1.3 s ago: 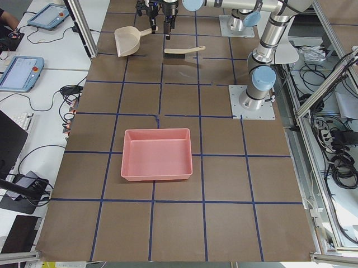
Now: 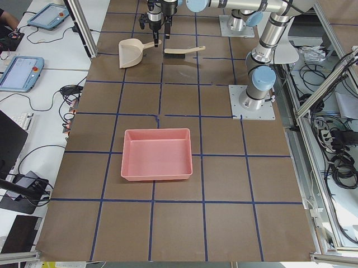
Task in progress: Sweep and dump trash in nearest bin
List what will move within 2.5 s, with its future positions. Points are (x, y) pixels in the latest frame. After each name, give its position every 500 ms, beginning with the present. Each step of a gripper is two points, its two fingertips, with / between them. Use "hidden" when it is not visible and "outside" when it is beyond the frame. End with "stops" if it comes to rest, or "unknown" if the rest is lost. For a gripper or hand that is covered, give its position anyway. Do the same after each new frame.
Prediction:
robot's right gripper: (157, 47)/(156, 44) (157, 46)/(156, 43) (155, 42)/(154, 35) (155, 21)/(155, 14) outside outside

